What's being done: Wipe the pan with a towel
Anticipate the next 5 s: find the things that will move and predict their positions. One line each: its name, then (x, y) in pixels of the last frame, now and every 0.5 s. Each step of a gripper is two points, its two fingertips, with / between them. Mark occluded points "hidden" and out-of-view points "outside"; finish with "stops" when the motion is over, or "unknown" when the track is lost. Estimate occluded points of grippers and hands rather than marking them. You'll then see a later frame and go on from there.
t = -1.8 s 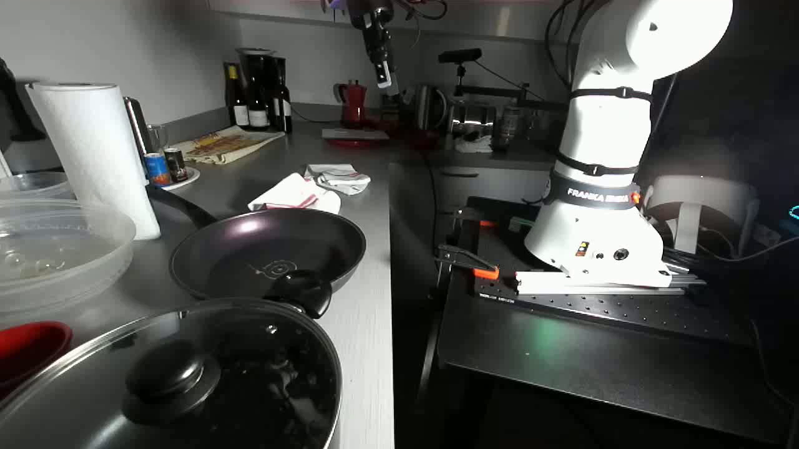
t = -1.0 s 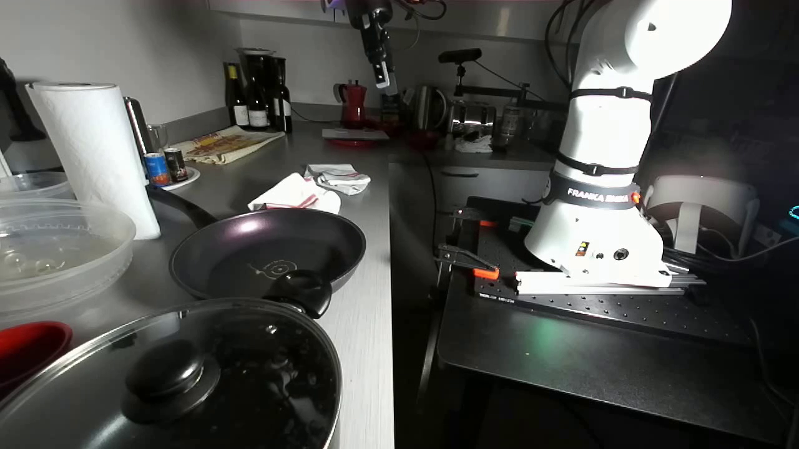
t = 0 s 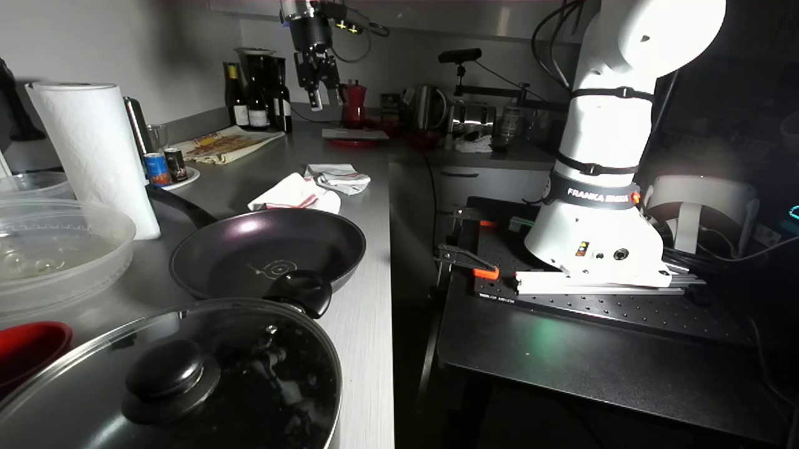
white towel with red stripes: (297, 196) (297, 196) (297, 196) (297, 196) (297, 196) (297, 196) (297, 196) (296, 196) (295, 196) (294, 175) (292, 152)
gripper: (336, 107)/(320, 111) (312, 116)/(296, 124) (304, 131)/(291, 141) (301, 153)/(294, 165) (298, 170)/(294, 182) (306, 184)/(306, 196) (313, 196)/(316, 209) (314, 202)/(316, 210) (312, 200)/(313, 202) (313, 173)/(313, 175) (312, 144)/(312, 147)

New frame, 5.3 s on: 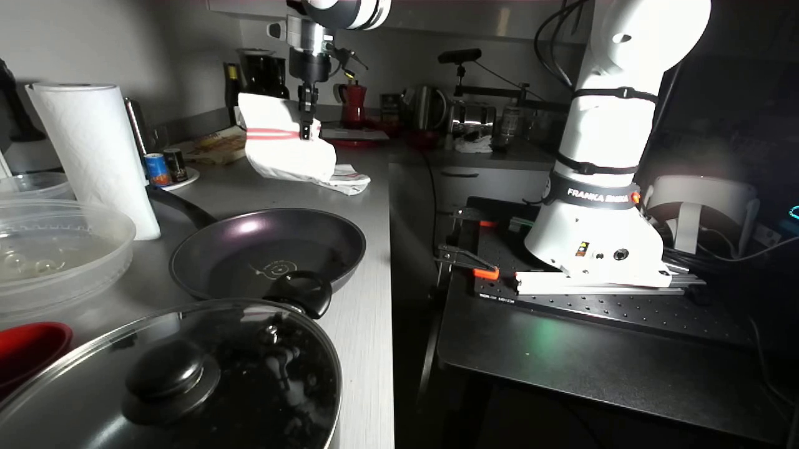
white towel with red stripes: (285, 141) (275, 168) (280, 194) (285, 202) (288, 223) (287, 249) (276, 265) (265, 280) (257, 273) (244, 271) (228, 272)
gripper: (305, 138)/(305, 140) (292, 157)/(293, 160) (305, 191)/(307, 194) (304, 189)/(305, 192) (308, 207)/(310, 210) (314, 244)/(317, 247) (307, 263)/(311, 266) (293, 284)/(299, 287) (284, 275)/(289, 279) (277, 248)/(280, 251) (271, 246)/(274, 250)

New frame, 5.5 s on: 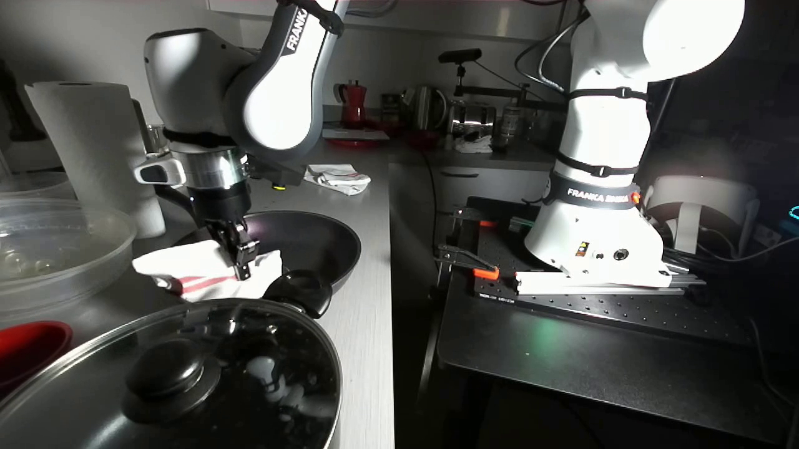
white towel with red stripes: (212, 273) (208, 280) (237, 276) (274, 263) (282, 251) (264, 256) (245, 270) (226, 286) (229, 274) (237, 254) (242, 224)
gripper: (238, 274)/(243, 278) (234, 289)/(240, 292) (270, 284)/(275, 287) (303, 266)/(307, 270) (305, 252)/(308, 255) (287, 253)/(291, 257) (264, 271)/(269, 275) (254, 294)/(261, 298) (262, 292)/(268, 296) (272, 257)/(277, 262) (258, 211)/(262, 216)

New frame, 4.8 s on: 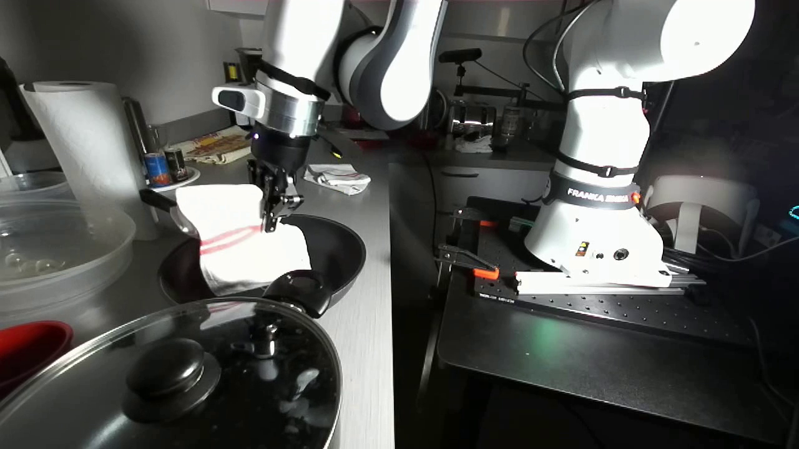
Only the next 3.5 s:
white towel with red stripes: (242, 242) (247, 200) (272, 176) (298, 166) (313, 174) (314, 194) (312, 203) (312, 205)
gripper: (259, 228)/(264, 233) (268, 190)/(270, 195) (295, 172)/(294, 175) (321, 163)/(320, 165) (334, 166)/(332, 168) (331, 200)/(329, 202) (329, 207)/(324, 213) (327, 196)/(315, 208)

